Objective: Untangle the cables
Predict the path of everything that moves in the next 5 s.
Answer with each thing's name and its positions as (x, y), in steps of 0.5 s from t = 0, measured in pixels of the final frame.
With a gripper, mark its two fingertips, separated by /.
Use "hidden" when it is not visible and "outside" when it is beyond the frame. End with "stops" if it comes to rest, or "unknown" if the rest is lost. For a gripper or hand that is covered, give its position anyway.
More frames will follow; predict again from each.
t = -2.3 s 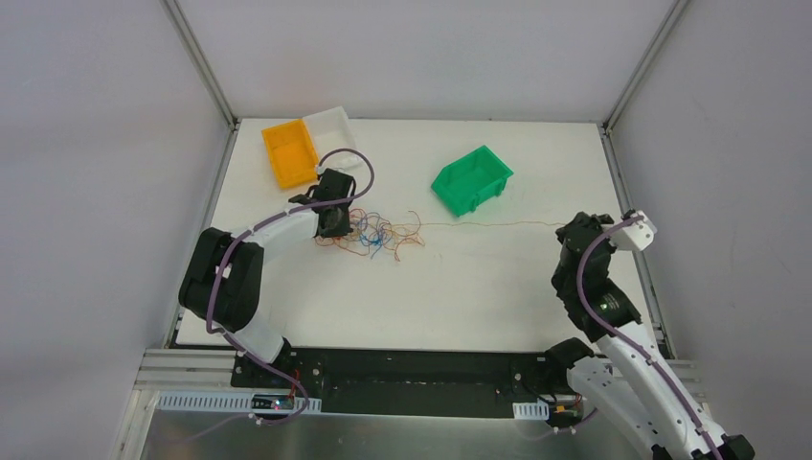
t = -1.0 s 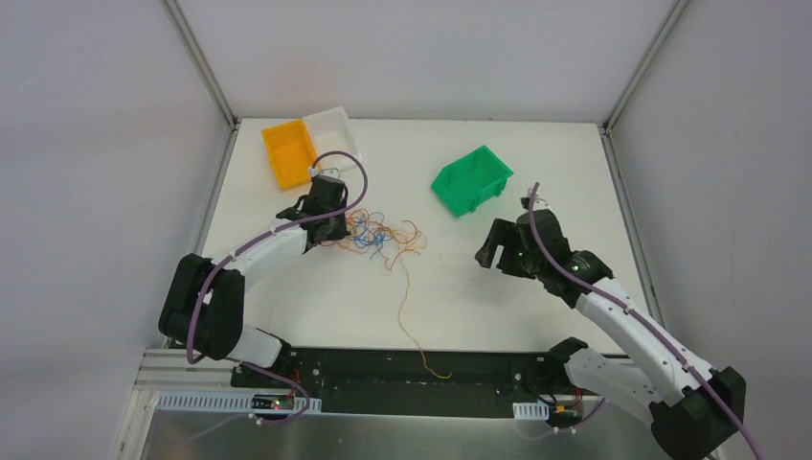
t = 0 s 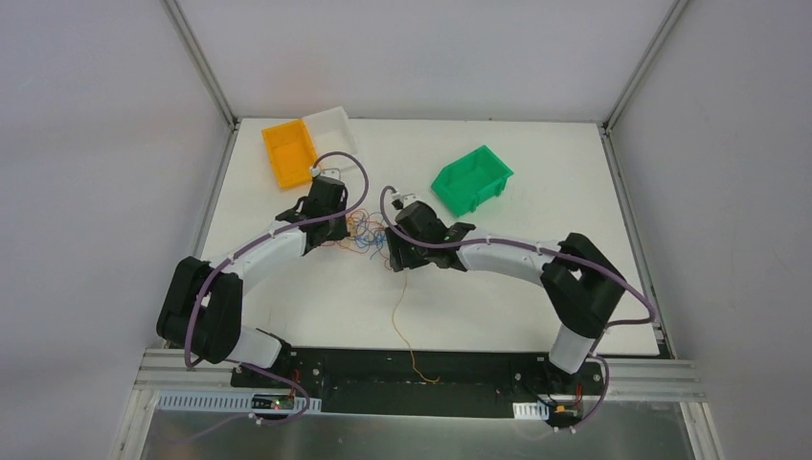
tangle of coloured cables: (372, 235) (376, 235) (397, 232) (412, 230) (422, 231) (429, 228) (431, 228) (431, 230) (412, 227) (391, 225) (388, 225)
thin yellow-orange cable: (400, 297) (409, 287) (448, 238) (476, 218) (462, 179) (444, 147) (433, 136) (445, 139) (505, 149) (507, 154) (471, 149)
thin red cable: (374, 236) (376, 235) (387, 230) (403, 225) (415, 225) (424, 223) (426, 224) (426, 226) (405, 230) (381, 235) (375, 238)
robot's left gripper: (341, 229)/(341, 229) (341, 229)/(341, 229) (332, 226)/(332, 226) (329, 228)/(329, 228) (340, 224)/(367, 228) (378, 211)/(401, 220) (409, 183)/(427, 200) (437, 178)/(451, 189) (402, 204)/(404, 204) (356, 211)/(359, 211) (343, 230)/(347, 230)
robot's right gripper: (393, 262)/(411, 256) (412, 260)/(412, 260) (517, 208)/(517, 208) (534, 196)/(534, 196) (490, 142)/(490, 142) (473, 89)/(473, 89) (461, 80)/(461, 80) (459, 77)/(459, 77) (569, 87)/(569, 87) (569, 106)/(569, 106) (510, 101)/(510, 101)

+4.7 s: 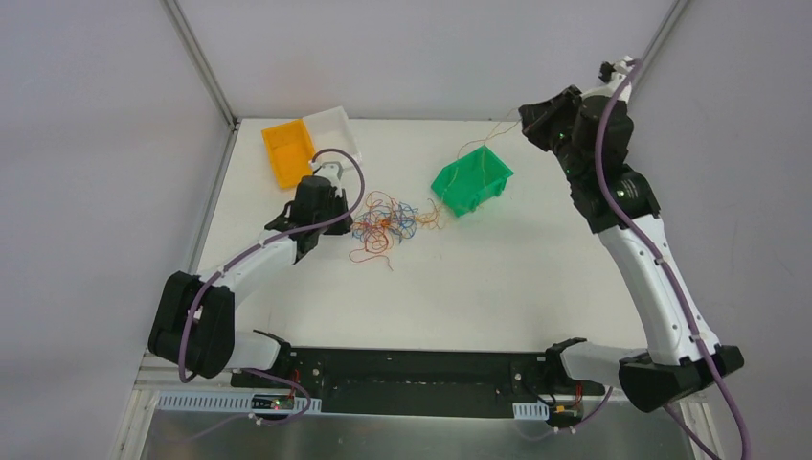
green bin: (472, 180) (472, 180) (472, 180) (472, 180) (472, 182) (475, 183) (485, 188) (491, 191) stops
thin yellow-orange cable: (473, 154) (471, 147) (481, 154) (480, 169) (472, 181) (475, 184) (483, 189) stops
robot's right gripper: (525, 107)/(525, 107) (510, 97)/(510, 97) (517, 105)/(517, 105) (517, 122)/(517, 122) (498, 164)/(498, 164) (494, 169)/(494, 169) (514, 196)/(514, 196) (509, 167)/(525, 172) (489, 195)/(509, 202) (479, 201)/(494, 209) (491, 192)/(491, 192)

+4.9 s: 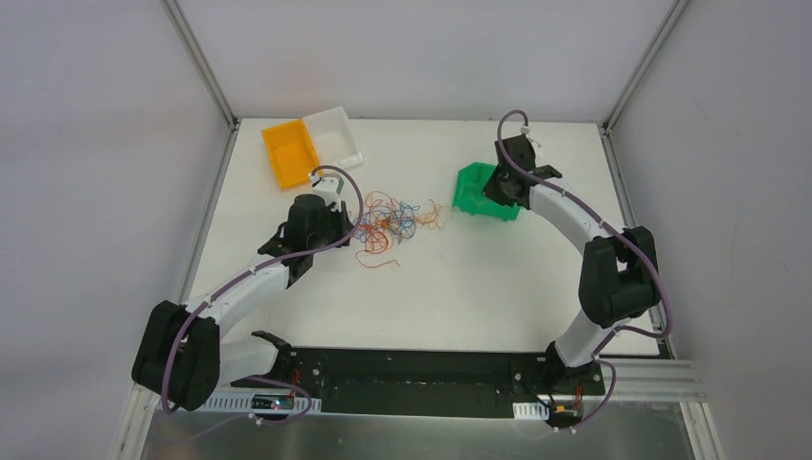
tangle of coloured cables: (388, 225) (388, 225) (388, 225) (388, 225) (388, 225) (388, 225) (383, 227) (400, 253) (399, 255) (424, 234) (431, 227)
thin red cable: (376, 238) (376, 238) (376, 238) (376, 238) (376, 238) (376, 238) (366, 208) (407, 221) (411, 222) (344, 186) (330, 207)
robot's left gripper: (350, 226)/(354, 226) (350, 226)/(353, 226) (350, 227)/(353, 228) (349, 229)/(353, 229) (349, 229)/(353, 229) (352, 230)/(354, 231) (354, 174)/(354, 174) (413, 190)/(413, 190) (421, 197)/(421, 197) (315, 147)/(316, 147) (292, 172)/(293, 172)
robot's right gripper: (489, 194)/(489, 194) (491, 188)/(500, 194) (486, 197)/(494, 203) (493, 191)/(493, 191) (500, 198)/(501, 198) (493, 166)/(518, 179) (438, 235)/(461, 236) (424, 236)/(442, 227) (405, 251)/(419, 241) (430, 226)/(440, 228) (457, 220)/(466, 225)

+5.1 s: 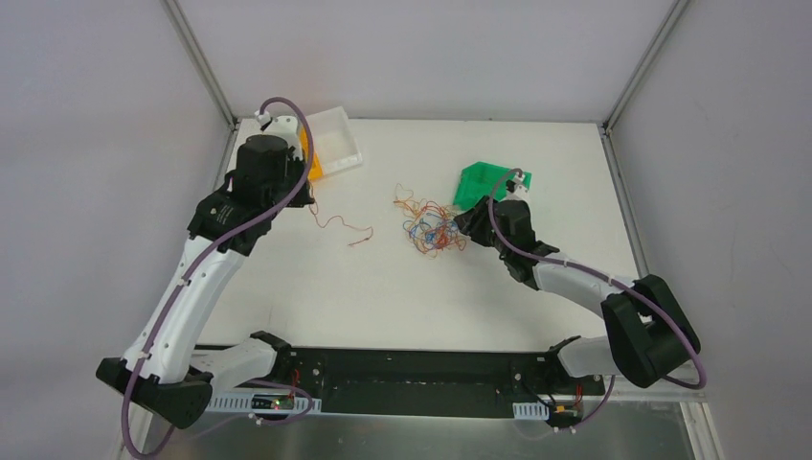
thin red cable: (332, 219) (359, 237) (367, 246) (367, 247) (366, 248) (366, 247) (367, 247) (373, 247) (378, 248) (359, 231) (332, 173)
robot's left gripper: (308, 182)/(309, 182) (343, 211)/(349, 212) (336, 229)/(372, 235) (347, 248)/(380, 251) (357, 249)/(363, 250) (355, 245)/(357, 245) (323, 234)/(359, 236) (350, 241)/(381, 238) (361, 242)/(384, 246) (362, 241)/(362, 241) (321, 162)/(322, 162)

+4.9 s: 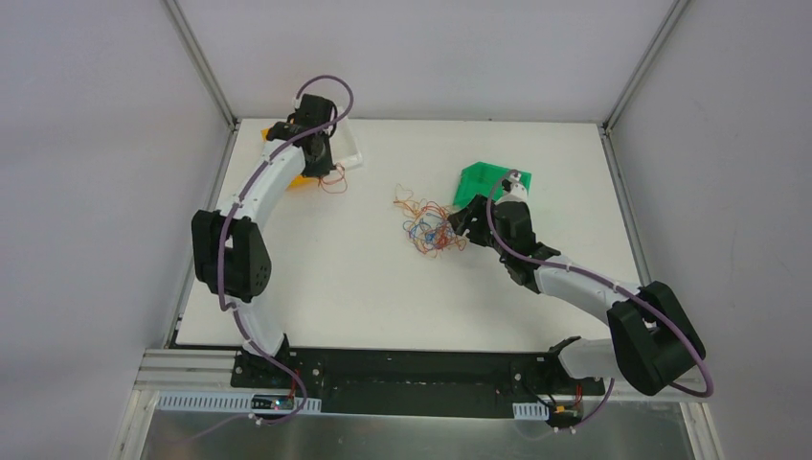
orange bin: (292, 154) (292, 154) (289, 155) (311, 176) (330, 193) (330, 193) (330, 193) (330, 193) (327, 196) (317, 203) (317, 206)
white bin: (332, 140) (332, 140) (331, 144) (356, 173) (377, 197) (377, 197) (377, 197) (377, 197) (373, 196) (363, 192) (363, 192)
thin red cable: (332, 179) (327, 131) (335, 152) (357, 178) (371, 198) (344, 190) (335, 197) (333, 202) (329, 204) (320, 210) (320, 214)
robot's left gripper: (321, 174)/(322, 174) (317, 128)/(317, 128) (327, 153)/(327, 153) (338, 187)/(338, 187) (362, 187)/(362, 187) (330, 175)/(330, 175) (322, 192)/(335, 191) (322, 184)/(344, 181) (339, 192)/(363, 190) (341, 201)/(349, 199) (335, 203)/(348, 197)
robot's right gripper: (450, 216)/(468, 223) (451, 217)/(469, 223) (451, 217)/(470, 223) (452, 216)/(470, 223) (452, 215)/(471, 221) (462, 216)/(480, 224) stops

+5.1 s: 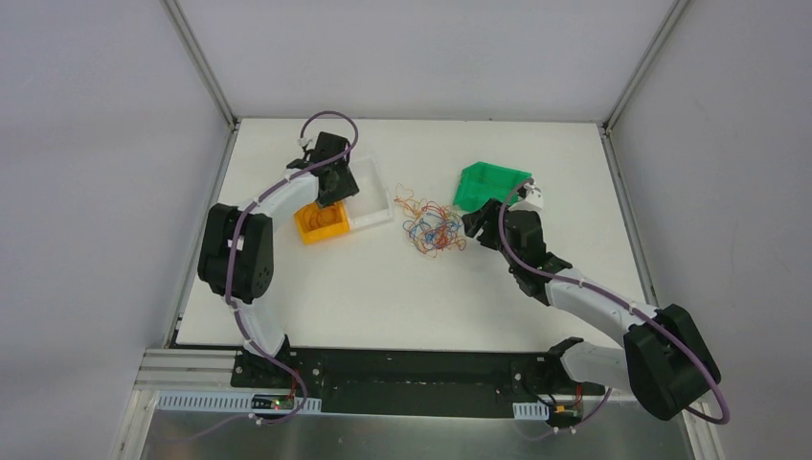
robot's left gripper: (334, 200)/(352, 193) (333, 196)/(367, 189) (358, 217)/(389, 220) (375, 219)/(402, 226) (390, 220)/(414, 229) (400, 228)/(421, 239) (407, 231)/(424, 242) (408, 227)/(423, 242) (399, 222)/(416, 242) (411, 230)/(425, 248) (429, 246)/(431, 250)
robot's right gripper: (464, 216)/(483, 223) (457, 217)/(477, 222) (452, 224)/(472, 230) (439, 230)/(458, 234) (437, 236)/(437, 236) (439, 230)/(439, 230) (439, 228)/(439, 228) (438, 218)/(438, 218) (433, 164)/(433, 164) (424, 175)/(424, 175) (411, 192)/(411, 192)

